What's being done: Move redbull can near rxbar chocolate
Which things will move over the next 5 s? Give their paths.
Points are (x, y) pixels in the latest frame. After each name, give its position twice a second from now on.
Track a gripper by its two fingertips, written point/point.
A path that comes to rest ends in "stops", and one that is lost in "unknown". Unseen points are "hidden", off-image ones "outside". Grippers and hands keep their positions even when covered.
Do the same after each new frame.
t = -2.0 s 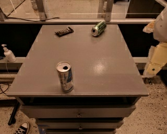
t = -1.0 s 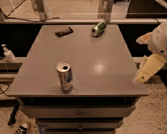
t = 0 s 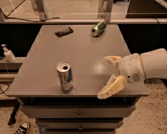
silver and blue Red Bull can: (65, 77) (65, 77) (65, 77) (65, 77) (65, 77) (65, 77) (65, 76) (70, 71) (72, 64) (74, 56) (75, 47)
robot gripper: (105, 58)/(99, 96) (92, 58)/(85, 96) (87, 55)/(80, 94) (85, 55)/(77, 94) (76, 56)/(68, 95) (65, 58)/(56, 93) (55, 66)/(50, 84) (59, 63)/(55, 76) (62, 57)/(58, 68) (64, 50)/(60, 59) (66, 41)/(62, 50)

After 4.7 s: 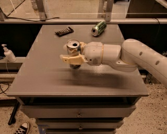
silver and blue Red Bull can: (74, 54) (75, 44) (76, 35) (76, 28) (74, 26) (73, 25) stops
robot gripper: (64, 47)/(61, 57) (66, 38)/(63, 46) (68, 28)/(65, 35) (69, 21)/(65, 27) (69, 21)/(65, 26) (69, 20)/(64, 24) (70, 19)/(65, 23) (71, 19)/(66, 23) (70, 19)/(65, 23) (71, 20)/(66, 23) (74, 19)/(64, 25)

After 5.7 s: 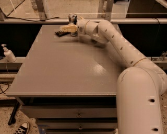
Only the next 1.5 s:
robot gripper: (79, 17)/(61, 28) (90, 14)/(71, 30) (100, 12)/(82, 31) (107, 10)/(89, 32)

